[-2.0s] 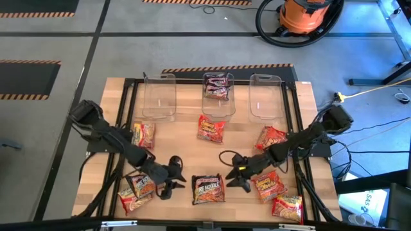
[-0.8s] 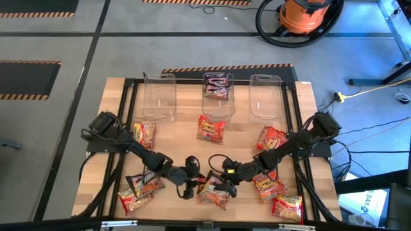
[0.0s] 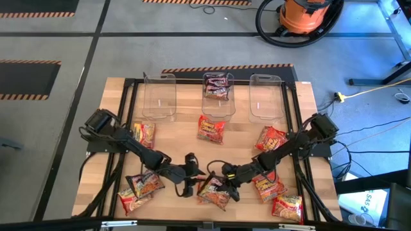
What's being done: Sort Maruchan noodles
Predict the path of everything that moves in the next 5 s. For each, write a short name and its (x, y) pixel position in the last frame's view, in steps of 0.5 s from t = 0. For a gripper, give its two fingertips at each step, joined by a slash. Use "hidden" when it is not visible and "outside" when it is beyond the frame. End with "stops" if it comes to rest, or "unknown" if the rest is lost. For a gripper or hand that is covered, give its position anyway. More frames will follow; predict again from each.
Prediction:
black noodle packet: (215, 191) (213, 166) (215, 123) (216, 89) (216, 89) (215, 93) (212, 96) stops
robot's left gripper: (206, 175)/(205, 180) (198, 163)/(197, 168) (202, 139)/(202, 144) (202, 137)/(201, 141) (203, 133)/(203, 138) (203, 133)/(203, 138) (203, 135)/(203, 140) (203, 135)/(203, 140) (203, 135)/(203, 140) (186, 150)/(186, 155) (147, 176)/(150, 184)
robot's right gripper: (216, 189)/(216, 189) (216, 168)/(216, 167) (216, 114)/(216, 113) (221, 90)/(221, 90) (220, 97)/(220, 96) (219, 101)/(219, 100) (218, 100)/(218, 95) (219, 97)/(220, 89) (226, 119)/(225, 111) (223, 155)/(220, 147) (222, 167)/(220, 159)

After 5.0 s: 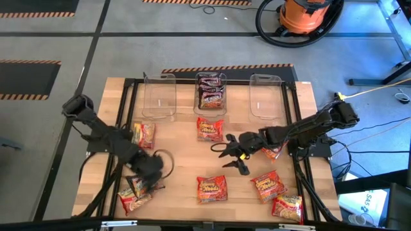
black noodle packet: (145, 182) (149, 180) (179, 169) (188, 166) (188, 166) (187, 165) (187, 163) (189, 162) (191, 163) (193, 161) (198, 144)
robot's left gripper: (147, 176)/(150, 184) (137, 183)/(141, 190) (164, 159)/(166, 166) (181, 148)/(183, 155) (179, 164)/(180, 173) (181, 168)/(181, 176) (183, 166)/(185, 173) (185, 165)/(186, 173) (186, 164)/(188, 172) (186, 165)/(188, 172) (187, 159)/(188, 167)
robot's right gripper: (222, 167)/(220, 159) (220, 167)/(218, 159) (215, 168)/(213, 160) (208, 162)/(207, 154) (200, 161)/(202, 151) (198, 158)/(202, 150) (196, 159)/(200, 152) (192, 161)/(197, 154) (189, 164)/(193, 157) (190, 162)/(192, 159) (198, 145)/(198, 144)

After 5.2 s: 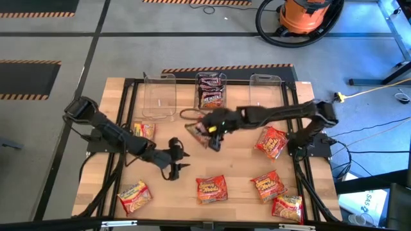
black noodle packet: (201, 133) (209, 101) (211, 96) (210, 100) (209, 105) stops
robot's left gripper: (190, 156)/(190, 165) (198, 150)/(198, 158) (200, 146)/(199, 155) (198, 147)/(197, 155) (198, 147)/(197, 155) (198, 147)/(197, 155) (198, 146)/(198, 155) (196, 141)/(197, 149) (191, 135)/(194, 142) (195, 135)/(198, 141) (197, 133)/(200, 140)
robot's right gripper: (202, 134)/(203, 132) (212, 102)/(212, 100) (214, 90)/(214, 88) (213, 102)/(213, 100) (212, 107)/(211, 105) (212, 110)/(211, 104) (219, 105)/(219, 97) (235, 121)/(236, 114) (226, 130)/(228, 122) (220, 134)/(223, 125) (215, 135)/(218, 127)

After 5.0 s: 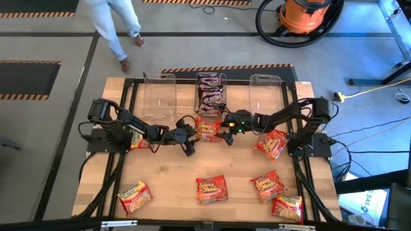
robot's left gripper: (197, 133)/(200, 140) (198, 135)/(200, 142) (199, 136)/(201, 143) (198, 135)/(200, 144) (200, 133)/(202, 144) (206, 129)/(208, 141) (206, 128)/(207, 137) (206, 129)/(207, 136) (205, 134)/(207, 141) stops
robot's right gripper: (215, 135)/(218, 127) (208, 139)/(210, 131) (208, 137)/(209, 133) (214, 138)/(214, 134) (219, 131)/(220, 126) (211, 133)/(211, 127) (209, 133)/(209, 127) (211, 137)/(211, 124) (227, 131)/(227, 118) (213, 137)/(213, 124) (207, 143)/(207, 129)

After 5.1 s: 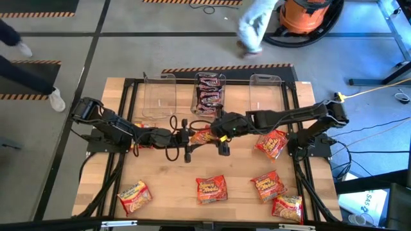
red noodle packet: (205, 135) (221, 121) (243, 101) (263, 83) (264, 82) (264, 84) stops
robot's left gripper: (205, 136)/(206, 143) (202, 131)/(203, 141) stops
robot's right gripper: (207, 142)/(207, 130) (212, 132)/(212, 126) (249, 102)/(250, 97) (263, 89)/(264, 85) (262, 87)/(263, 83) (260, 89)/(262, 85) (261, 88)/(265, 81) (262, 90)/(266, 83) (263, 89)/(267, 82) (265, 86)/(270, 79) (267, 85)/(272, 78)

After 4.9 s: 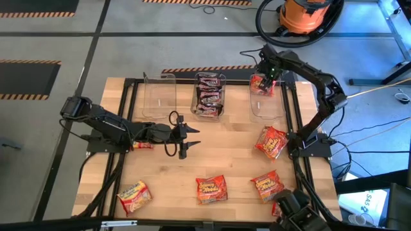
red noodle packet: (212, 189) (212, 189) (212, 189) (212, 189) (212, 188) (210, 180) (209, 173) (208, 169) stops
robot's left gripper: (200, 132)/(201, 141) (200, 135)/(200, 145) (198, 150)/(197, 159) (196, 166)/(195, 175) (202, 184)/(199, 193) (202, 167)/(202, 176) (197, 152)/(198, 160) (199, 168)/(199, 177) stops
robot's right gripper: (267, 84)/(272, 78) (252, 97)/(256, 90) (227, 140)/(226, 131) (228, 174)/(226, 164) (224, 196)/(220, 186) (217, 186)/(216, 176) (216, 163)/(217, 153) (215, 165)/(218, 153) (213, 172)/(216, 162) (205, 173)/(209, 166) (205, 171)/(207, 166)

